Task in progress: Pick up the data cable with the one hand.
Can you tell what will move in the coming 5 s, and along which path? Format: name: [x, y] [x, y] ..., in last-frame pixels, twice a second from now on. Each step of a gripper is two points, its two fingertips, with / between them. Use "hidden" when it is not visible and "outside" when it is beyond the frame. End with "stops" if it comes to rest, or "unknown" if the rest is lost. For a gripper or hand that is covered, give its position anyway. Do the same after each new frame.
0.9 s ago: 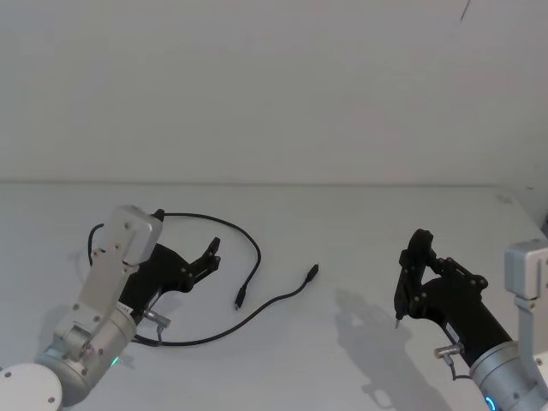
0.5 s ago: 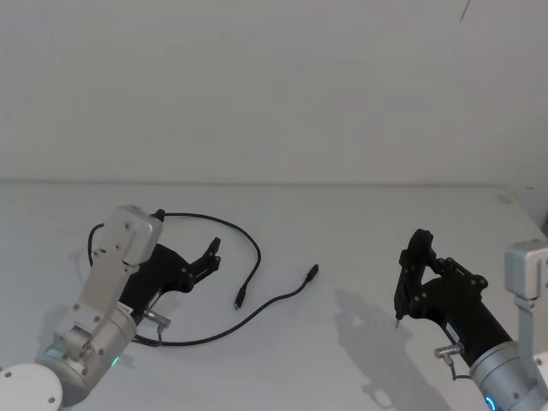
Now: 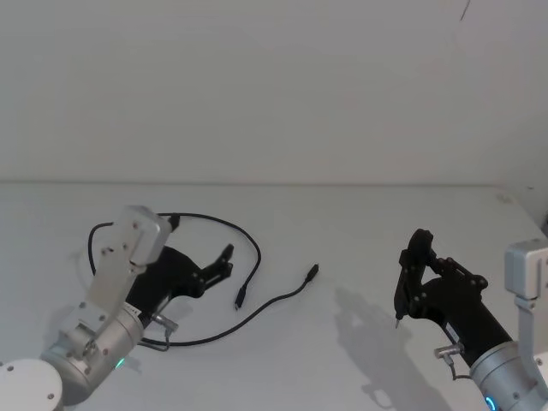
black data cable: [195, 279] [195, 279] [195, 279] [195, 279] [195, 279] [195, 279] [197, 280] [201, 280] [205, 279] stops
black electric screwdriver: [410, 277] [410, 277] [410, 277] [410, 277] [410, 277] [410, 277] [410, 277] [410, 277] [410, 277] [392, 240] [374, 213]
robot's left gripper: [181, 214]/[233, 246] [227, 245]/[272, 282] [260, 272]/[298, 310] [265, 277]/[301, 314] [270, 285]/[298, 314] [278, 292]/[289, 302] [282, 300]/[285, 302] [289, 288]/[292, 291] [290, 280]/[292, 283] stops
robot's right gripper: [406, 250]/[423, 246] [407, 250]/[423, 246] [406, 250]/[423, 246] [406, 250]/[423, 246] [406, 250]/[423, 246] [406, 250]/[423, 246] [406, 250]/[423, 246] [406, 250]/[423, 246] [406, 249]/[422, 245] [390, 214]/[407, 209] [373, 187]/[390, 183]

